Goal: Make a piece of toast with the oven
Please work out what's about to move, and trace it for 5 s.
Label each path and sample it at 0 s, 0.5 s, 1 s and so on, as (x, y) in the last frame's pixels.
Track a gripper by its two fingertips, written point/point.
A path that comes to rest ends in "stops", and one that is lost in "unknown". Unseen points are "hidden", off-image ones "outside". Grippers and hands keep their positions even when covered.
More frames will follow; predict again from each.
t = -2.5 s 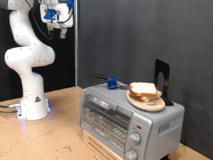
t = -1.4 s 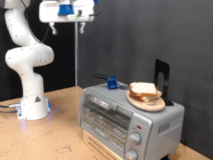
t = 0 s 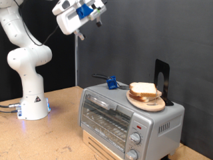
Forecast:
glass toaster oven door: (104, 120) (104, 120) (104, 120) (104, 120) (104, 120) (103, 121) (102, 122) (99, 124) (97, 126) (94, 128) (93, 130)
gripper: (85, 38)/(99, 27) (84, 61)/(99, 51) (82, 73)/(97, 63) (81, 73)/(95, 60) (80, 88)/(95, 76) (77, 103)/(94, 92) (70, 112)/(88, 101) (62, 119)/(81, 108) (61, 125)/(81, 114) (58, 130)/(79, 120) (54, 137)/(75, 127)

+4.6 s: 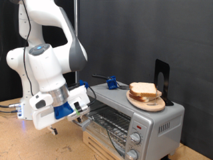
glass toaster oven door: (94, 129) (92, 130) (92, 130) (92, 130) (92, 131) (91, 132) (88, 136) (86, 140) (84, 146) (83, 150) (82, 151)
gripper: (58, 131)/(79, 121) (54, 138)/(75, 128) (55, 137)/(76, 127) (55, 136)/(76, 125) (54, 135)/(75, 124) (50, 136)/(72, 126) (44, 141)/(66, 132) (40, 145)/(63, 137) (33, 156)/(57, 150) outside/(57, 155) outside/(51, 154)

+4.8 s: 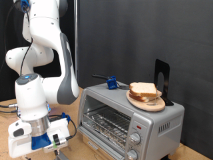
gripper: outside/(55, 154) (24, 159)/(48, 152) (33, 150)/(55, 138) (44, 123)/(62, 107) (49, 105)/(66, 89) (73, 92)/(84, 75) (83, 81)/(91, 66) (98, 68)/(98, 57) (107, 53)/(107, 47) (104, 50)/(104, 45) (103, 55)/(104, 51)

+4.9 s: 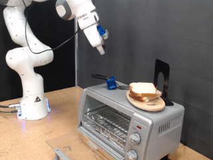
gripper: (103, 53)/(104, 49) (106, 63)/(107, 59) (107, 70)/(108, 65) (107, 78)/(108, 73) (109, 84)/(110, 78) (111, 85)/(111, 79) (111, 84)/(111, 80) (111, 84)/(111, 81) (111, 84)/(111, 81) (111, 86)/(111, 80) (111, 86)/(111, 80)

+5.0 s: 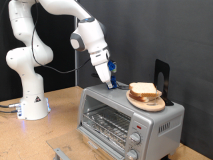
spatula with blue grip block: (114, 82) (115, 82) (116, 81) (118, 76) (119, 70) (104, 65) (85, 65) (86, 63) (91, 69) (96, 75) (101, 76)
gripper: (111, 86)/(111, 80) (112, 86)/(112, 80) (113, 84)/(113, 81) (118, 78)/(117, 74) (117, 74)/(117, 71) (100, 69)/(102, 66) (79, 69)/(83, 66) (81, 67)/(84, 65) (82, 68)/(85, 64) (87, 78)/(90, 74) (97, 78)/(99, 73)

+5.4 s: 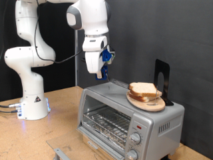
spatula with blue grip block: (106, 74) (107, 73) (109, 72) (111, 74) (115, 78) (119, 82) (122, 85) (124, 85) (126, 84) (124, 79) (119, 74)
slice of white bread: (144, 89) (145, 89) (146, 89) (146, 90) (146, 90) (146, 90) (147, 90) (147, 89) (149, 87) (145, 81) (140, 75)
gripper: (100, 77)/(103, 73) (101, 75)/(104, 71) (103, 73)/(105, 70) (104, 77)/(107, 73) (109, 81)/(113, 77) (114, 85)/(118, 82) (118, 88)/(120, 85) (119, 87)/(122, 83) (121, 87)/(124, 83) (119, 80)/(121, 76) (112, 78)/(115, 74)

